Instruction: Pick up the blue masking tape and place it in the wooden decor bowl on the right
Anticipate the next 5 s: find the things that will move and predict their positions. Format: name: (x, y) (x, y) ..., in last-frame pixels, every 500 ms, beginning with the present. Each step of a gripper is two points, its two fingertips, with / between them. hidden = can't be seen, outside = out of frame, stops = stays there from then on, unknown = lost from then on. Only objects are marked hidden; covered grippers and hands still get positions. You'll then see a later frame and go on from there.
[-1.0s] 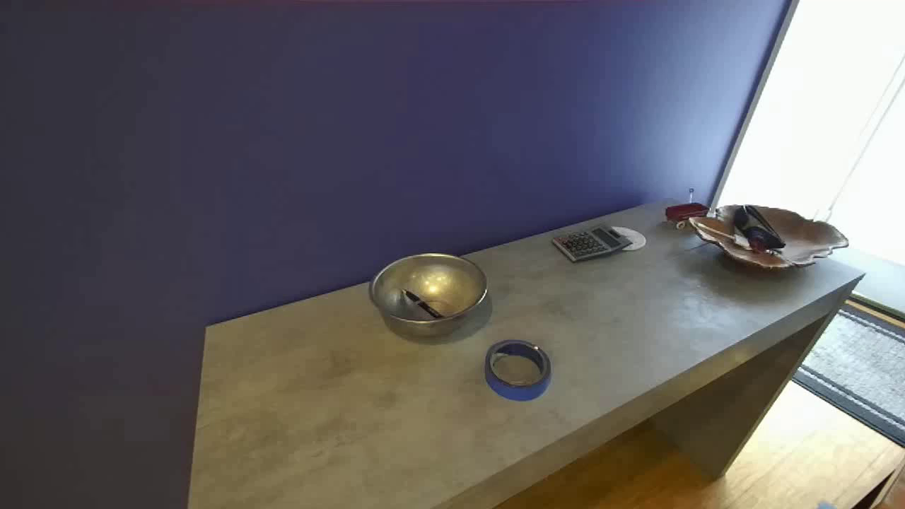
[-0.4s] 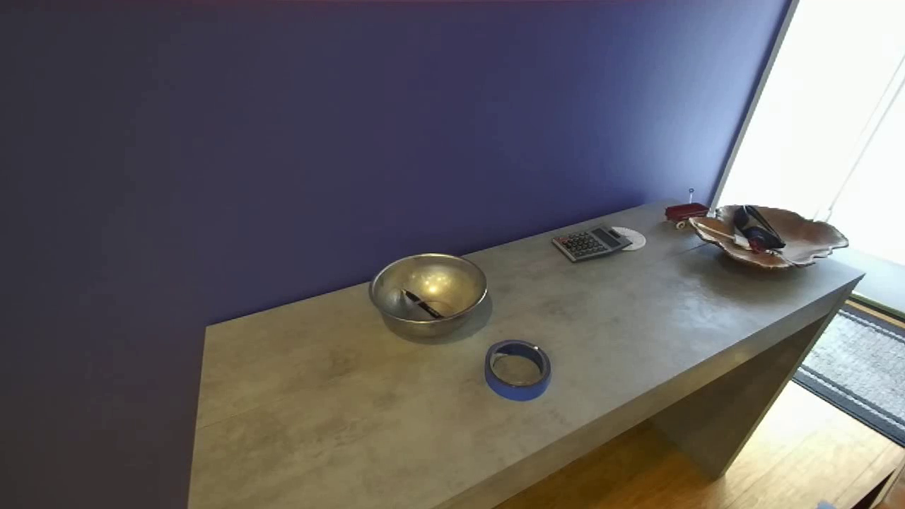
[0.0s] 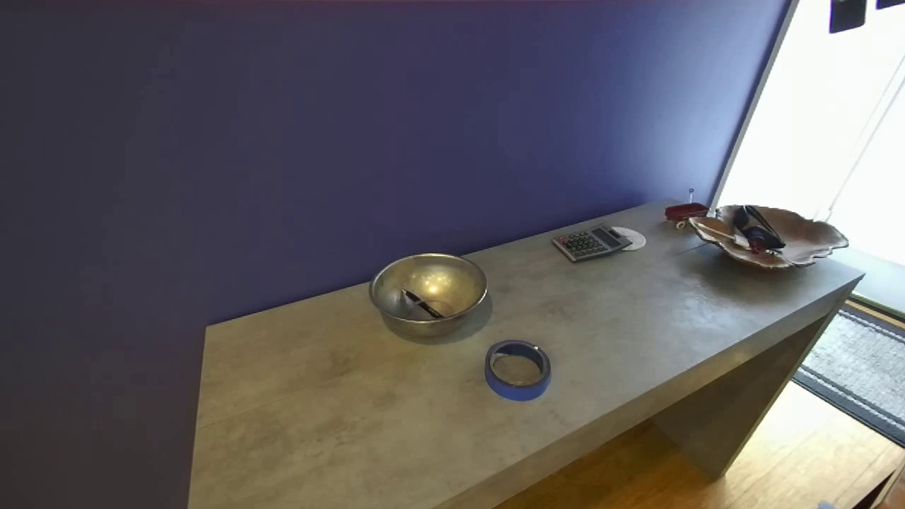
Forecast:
gripper: (887, 7)/(842, 30) (860, 101)/(815, 126) (787, 105)/(740, 117) (631, 179)/(597, 177) (637, 340)/(628, 371) (594, 339)/(579, 369) (570, 347)/(555, 384) (564, 321)/(547, 356) (562, 343)/(544, 377) (544, 348)/(526, 371) (544, 343)/(526, 361)

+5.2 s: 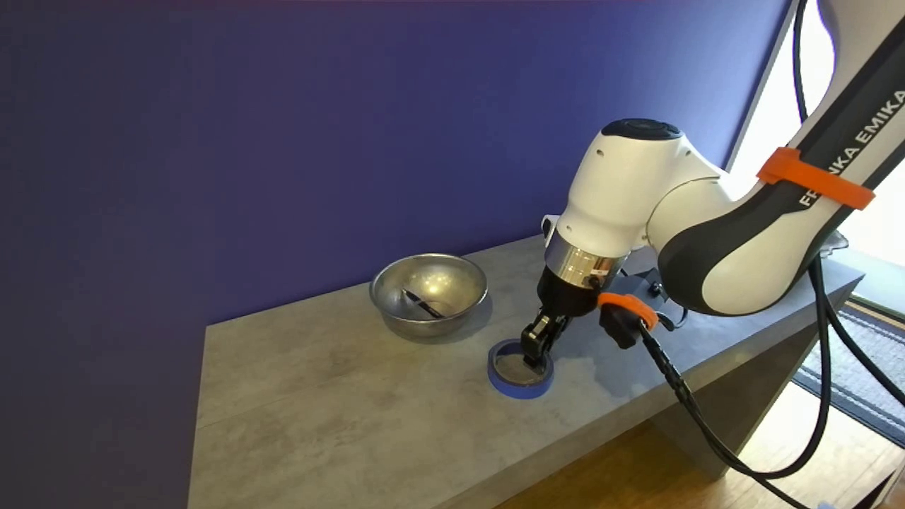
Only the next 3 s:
blue masking tape roll: (520, 368) (515, 317) (538, 282) (598, 248) (656, 235) (711, 234) (758, 233)
gripper: (540, 351)/(528, 363) (528, 309)/(524, 312) (543, 279)/(539, 281) (632, 230)/(627, 233) (669, 216)/(664, 218) (741, 189)/(735, 191) (781, 204)/(762, 211)

